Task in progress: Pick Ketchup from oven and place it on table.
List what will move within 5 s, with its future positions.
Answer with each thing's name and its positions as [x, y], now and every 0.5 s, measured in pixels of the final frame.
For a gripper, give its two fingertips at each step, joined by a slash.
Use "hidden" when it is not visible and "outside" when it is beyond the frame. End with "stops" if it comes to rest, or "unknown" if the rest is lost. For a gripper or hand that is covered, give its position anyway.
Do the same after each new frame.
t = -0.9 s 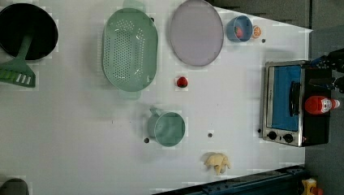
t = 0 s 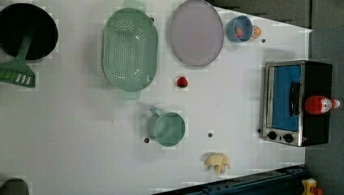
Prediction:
red ketchup bottle: [321, 105] [321, 105] [321, 105] [321, 105] [322, 104] [331, 100] hidden [341, 73] [296, 88] [250, 102] [234, 102]
black robot gripper: outside outside [331, 96]/[334, 120] [319, 91]/[320, 117] [314, 94]/[314, 115] [323, 90]/[324, 109] outside outside outside [234, 99]/[248, 113] [220, 97]/[234, 112]

